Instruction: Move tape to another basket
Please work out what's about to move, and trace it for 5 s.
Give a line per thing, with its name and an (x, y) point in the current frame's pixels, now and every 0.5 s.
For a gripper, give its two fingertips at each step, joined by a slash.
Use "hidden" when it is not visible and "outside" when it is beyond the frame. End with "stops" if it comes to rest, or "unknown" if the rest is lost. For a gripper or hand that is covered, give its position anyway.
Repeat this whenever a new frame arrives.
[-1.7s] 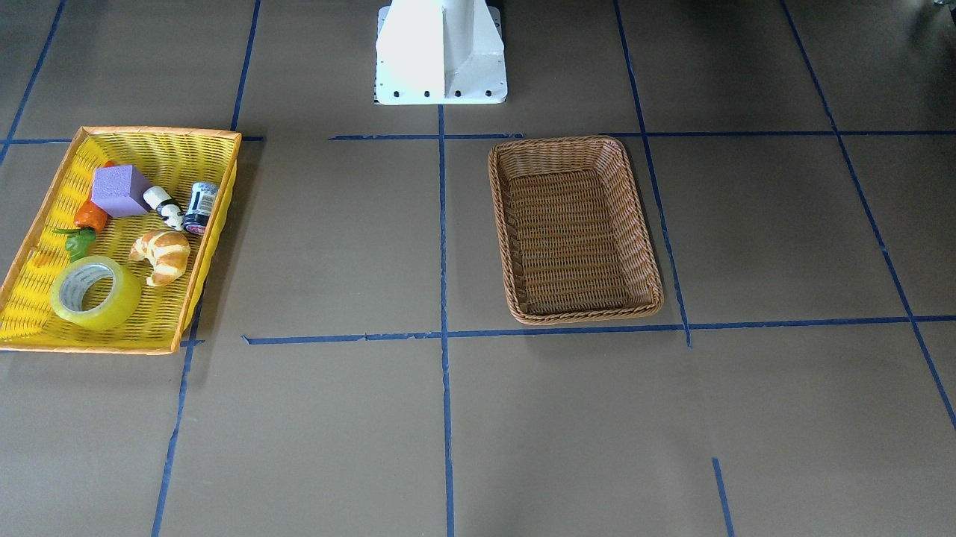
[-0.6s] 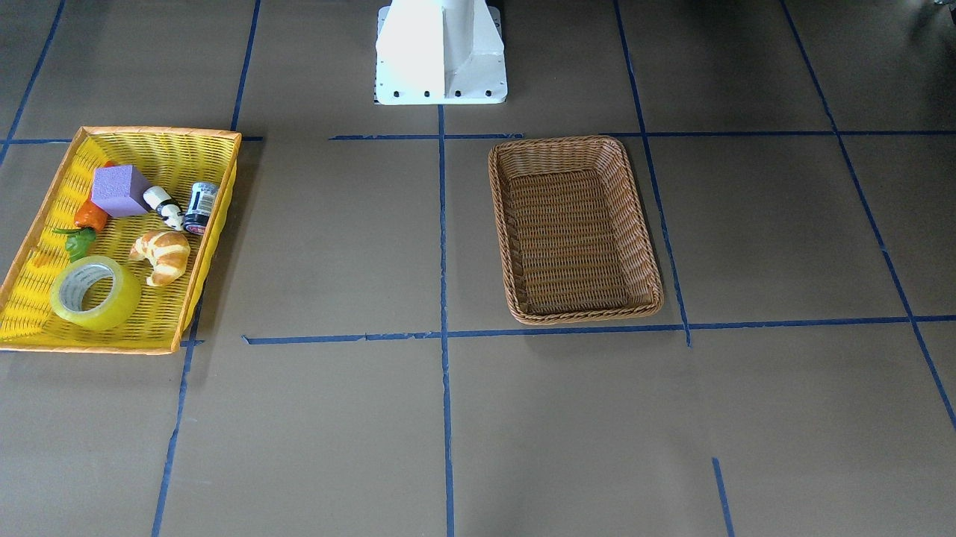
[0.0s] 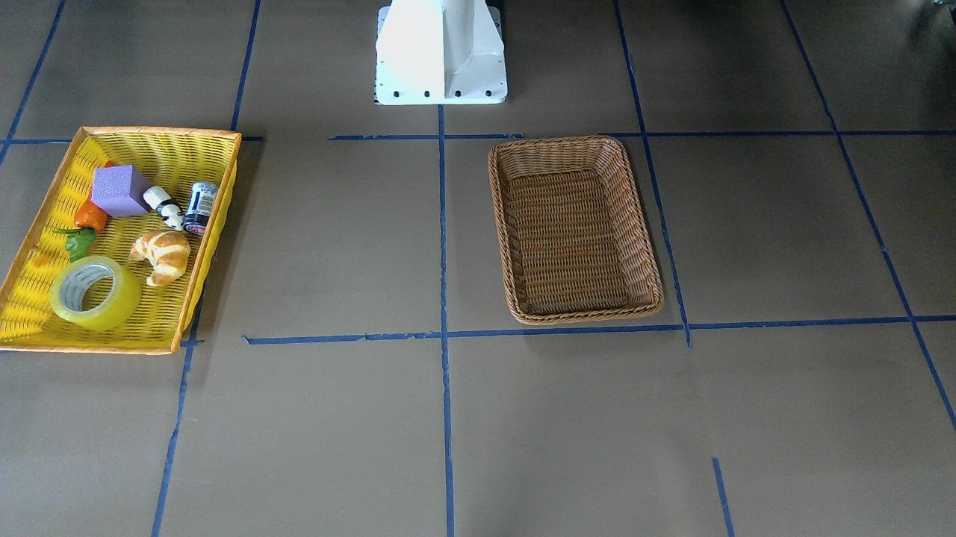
yellow tape roll: (96, 292) (96, 292) (96, 292) (96, 292) (96, 292) (96, 292) (90, 291) (70, 285) (97, 274) (213, 249) (304, 204)
robot's left gripper: outside outside outside outside outside outside outside outside outside (944, 243)/(891, 238) (815, 219)/(784, 209)
robot's right gripper: outside outside (26, 301)/outside (59, 302)/(3, 302) (80, 298)/(24, 298) (84, 297)/(33, 298) (68, 300)/(57, 300) (15, 294)/(3, 295) (71, 287)/(61, 287) (201, 259)/(193, 259) (300, 220)/(295, 222)

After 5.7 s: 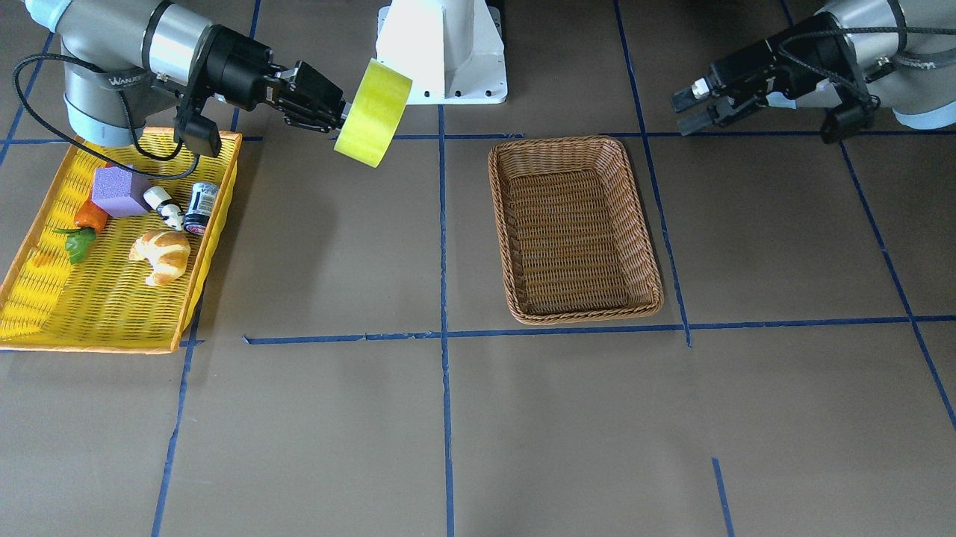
yellow tape roll: (373, 112) (404, 68) (435, 24) (452, 7) (460, 4) (464, 2) (474, 2) (486, 2) (517, 31) (547, 72) (565, 140)
robot's left gripper: (674, 129)/(667, 105) (567, 46)/(576, 11) (509, 10)/outside outside outside outside outside outside (503, 6)/(503, 5) (520, 72)/(519, 71) (533, 139)/(533, 139)
robot's right gripper: (369, 127)/(366, 132) (403, 70)/(400, 77) (433, 11)/(430, 18) outside/(445, 3) outside/(450, 0) outside outside outside/(444, 4) (431, 2)/(415, 43) (354, 117)/(321, 148) (241, 225)/(188, 244)

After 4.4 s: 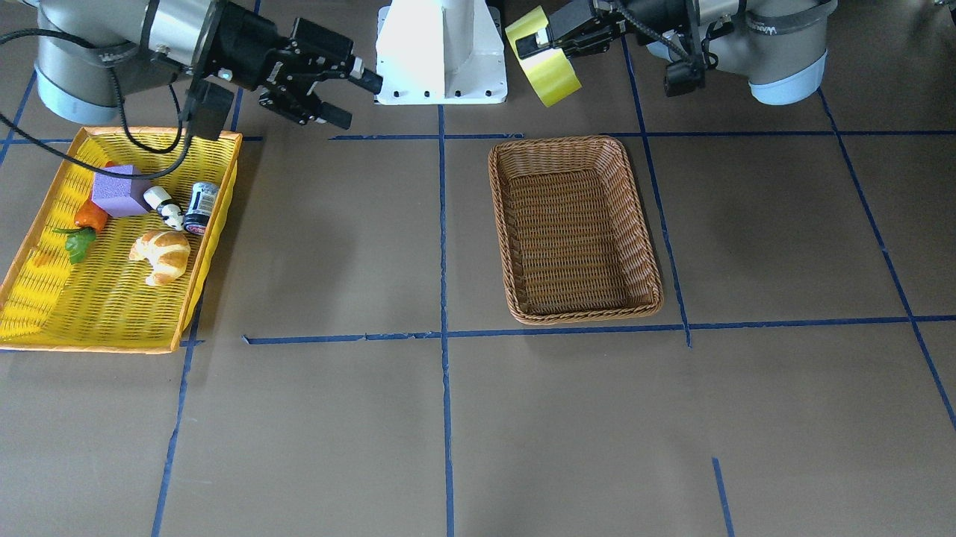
yellow tape roll: (542, 57) (562, 126) (570, 179) (578, 210) (578, 223) (573, 230) stops
robot's left gripper: (517, 56)/(517, 56) (531, 126)/(531, 125) (535, 180)/(534, 180) (546, 215)/(546, 215) (567, 216)/(546, 217) (638, 189)/(584, 188) (806, 213)/(744, 209) (955, 218)/(894, 212) outside/(945, 205) outside outside
robot's right gripper: (375, 88)/(346, 123) (268, 206)/(219, 227) (147, 260)/(80, 278) (13, 258)/outside outside outside outside outside outside outside outside

